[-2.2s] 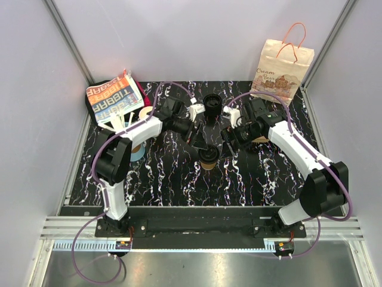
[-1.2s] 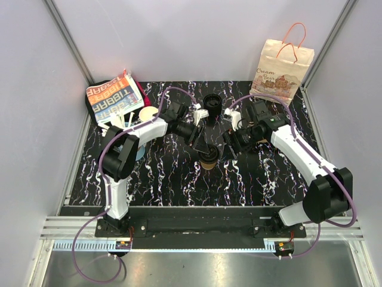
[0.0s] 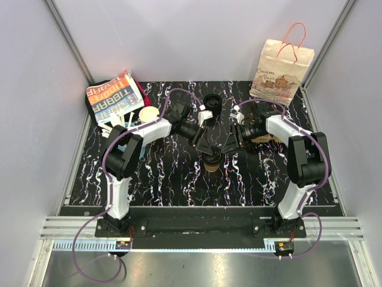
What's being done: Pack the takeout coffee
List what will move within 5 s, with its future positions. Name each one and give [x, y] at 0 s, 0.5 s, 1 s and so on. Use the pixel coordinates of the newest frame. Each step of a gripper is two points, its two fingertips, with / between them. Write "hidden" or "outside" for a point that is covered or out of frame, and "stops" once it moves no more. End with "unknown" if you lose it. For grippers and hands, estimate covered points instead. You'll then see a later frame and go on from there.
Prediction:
robot's left gripper: [209, 151]/[212, 154] [210, 152]/[213, 154] [210, 151]/[213, 154] [211, 151]/[214, 154] [212, 152]/[215, 154] [213, 151]/[216, 153] [212, 150]/[216, 152] [211, 148]/[215, 150] [210, 148]/[214, 150] [209, 145]/[213, 148] [202, 144]/[212, 149]
robot's right gripper: [222, 151]/[225, 152] [222, 153]/[223, 154] [223, 154]/[223, 155] [224, 151]/[227, 152] [225, 158]/[230, 158] [222, 162]/[226, 163] [223, 163]/[225, 163] [222, 161]/[224, 162] [221, 162]/[223, 162] [221, 157]/[225, 156] [220, 150]/[225, 148]

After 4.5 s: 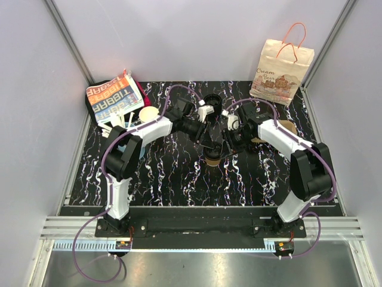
brown coffee cup with black lid: [213, 154] [211, 154] [210, 154] [210, 154] [210, 154] [210, 154] [210, 154] [210, 154] [211, 154] [219, 153] [244, 155]
robot's left gripper: [210, 146]/[213, 148] [202, 144]/[212, 149] [200, 136]/[210, 142] [191, 123]/[200, 133] [176, 113]/[187, 126] [152, 111]/[164, 126] [143, 117]/[157, 132] stops
robot's right gripper: [221, 157]/[225, 156] [220, 150]/[225, 149] [221, 144]/[227, 142] [228, 119]/[243, 113] [231, 115]/[242, 107] [211, 139]/[217, 130] [211, 141]/[215, 134] [211, 145]/[214, 139] [213, 143]/[213, 143] [220, 143]/[220, 143] [249, 146]/[249, 146]

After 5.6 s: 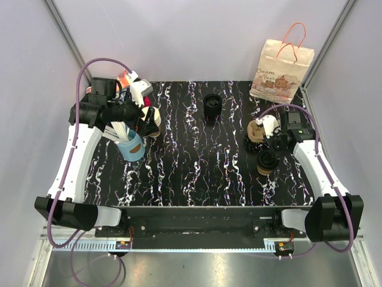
paper bag with orange handles: [281, 72] [281, 72] [281, 72] [281, 72] [281, 72] [281, 72] [285, 74] [290, 76] [276, 62] [239, 79] [238, 101]
robot's right gripper: [274, 154]/[274, 154] [279, 156]/[279, 156] [278, 155]/[284, 152] [285, 109]/[302, 101] [293, 60]/[311, 56] [294, 46]/[304, 44] [300, 43]/[300, 43] [308, 24]/[308, 24] [288, 5]/[288, 5] [262, 17]/[262, 17] [245, 50]/[245, 50]

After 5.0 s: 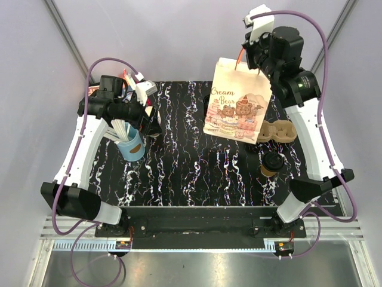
paper bag with orange handles: [238, 100] [232, 109] [218, 116] [200, 127] [198, 128] [199, 126] [199, 126] [199, 126] [200, 125] [205, 125] [208, 124]
robot's left gripper: [150, 120]/[162, 131] [150, 120]/[162, 131] [150, 120]/[162, 131] [149, 119]/[162, 131] [149, 118]/[161, 130] [149, 101]/[162, 115] [161, 82]/[172, 94] [173, 85]/[183, 98] [176, 97]/[185, 108] [180, 109]/[187, 120] [187, 116]/[194, 128]
robot's right gripper: [247, 47]/[247, 47] [228, 78]/[228, 78] [209, 83]/[209, 83] [188, 101]/[188, 101] [184, 112]/[192, 103] [222, 81]/[237, 70] [223, 110]/[233, 102] [218, 117]/[225, 112] [217, 112]/[221, 109] [213, 98]/[217, 95] [207, 90]/[212, 87]

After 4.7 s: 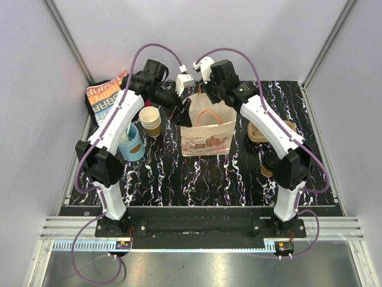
brown coffee cup with black lid: [272, 164] [272, 164] [272, 164] [272, 164] [272, 164] [271, 162] [270, 160] [270, 160] [270, 160] [270, 160] [270, 151]
robot's left gripper: [185, 113]/[192, 126] [182, 112]/[192, 124] [169, 91]/[182, 105] [170, 99]/[182, 113] [168, 99]/[181, 114] [168, 100]/[181, 115] [168, 100]/[181, 115] stops
robot's right gripper: [210, 95]/[214, 92] [204, 88]/[209, 84] [208, 80]/[221, 69] [274, 120]/[287, 113] [280, 160]/[287, 156] [280, 155]/[285, 152] [277, 153]/[281, 151] [276, 153]/[281, 150] [275, 151]/[279, 149] [275, 151]/[278, 149] [278, 145]/[278, 145]

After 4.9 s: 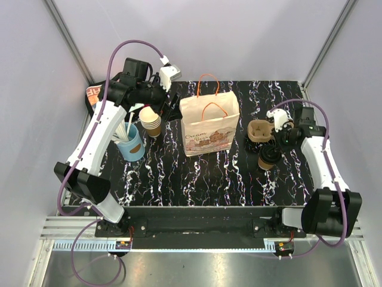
brown coffee cup with black lid: [269, 157] [277, 119] [253, 88] [230, 94] [209, 101] [204, 111] [201, 118] [199, 125] [199, 131] [199, 133] [199, 135]
robot's left gripper: [170, 103]/[182, 116] [170, 105]/[182, 118] [168, 93]/[181, 108] [172, 85]/[186, 99] [177, 86]/[190, 99] [178, 87]/[191, 99] [179, 91]/[192, 103] [177, 92]/[191, 102] [175, 92]/[191, 100] stops
robot's right gripper: [277, 148]/[277, 148] [289, 112]/[289, 112] [268, 80]/[268, 80] [236, 80]/[236, 80] [219, 93]/[219, 93] [212, 102]/[212, 102] [207, 111]/[207, 111] [206, 118]/[206, 118] [206, 123]/[206, 123] [206, 125]/[206, 125] [206, 127]/[206, 127]

